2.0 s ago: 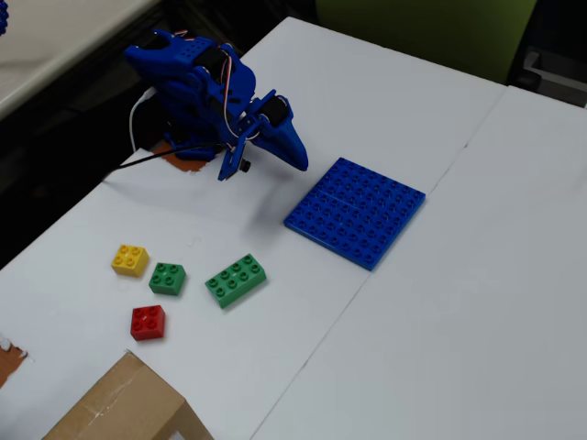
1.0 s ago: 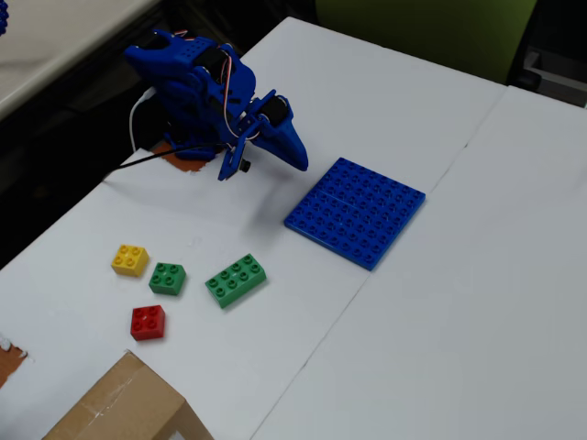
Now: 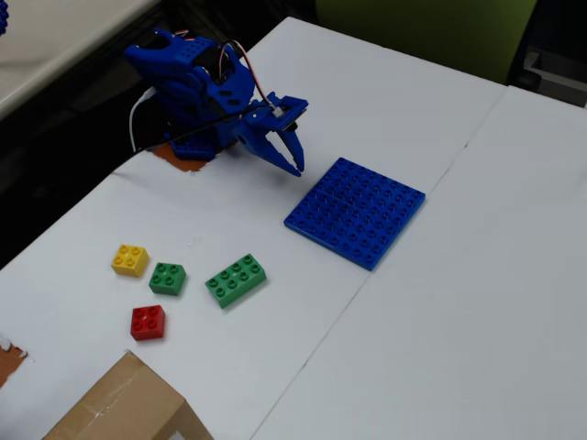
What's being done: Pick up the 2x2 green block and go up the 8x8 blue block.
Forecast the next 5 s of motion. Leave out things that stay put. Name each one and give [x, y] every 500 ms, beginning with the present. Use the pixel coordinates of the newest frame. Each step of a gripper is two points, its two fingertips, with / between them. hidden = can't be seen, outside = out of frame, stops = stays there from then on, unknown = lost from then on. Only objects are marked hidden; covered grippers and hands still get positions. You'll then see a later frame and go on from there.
2x2 green block: [167, 279] [167, 279] [167, 279] [167, 279] [167, 279] [167, 279] [167, 279] [167, 279] [168, 277] [174, 269] [212, 231]
blue robot gripper: [299, 176]/[303, 170] [280, 176]/[284, 170] [227, 163]/[249, 146] [179, 216]/[219, 191] [155, 254]/[199, 236] [130, 258]/[184, 258] [107, 263]/[175, 260] [126, 272]/[186, 266] [143, 277]/[195, 270] [154, 268]/[194, 263] [198, 233]/[226, 223]

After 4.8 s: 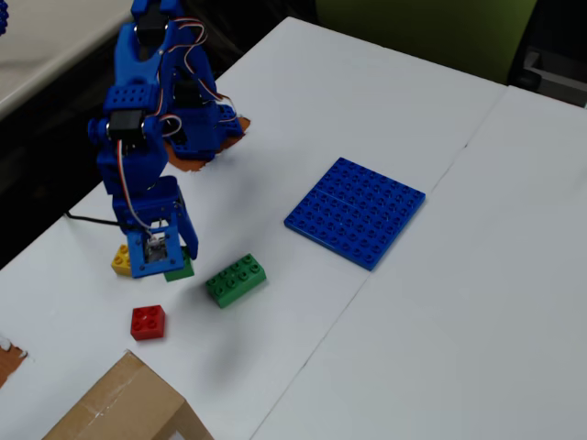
2x2 green block: [177, 264] [265, 181] [334, 149] [361, 149] stops
blue robot gripper: [161, 263]/[194, 258] [254, 188]/[275, 169] [325, 156]/[339, 134] [352, 157]/[367, 135] stops

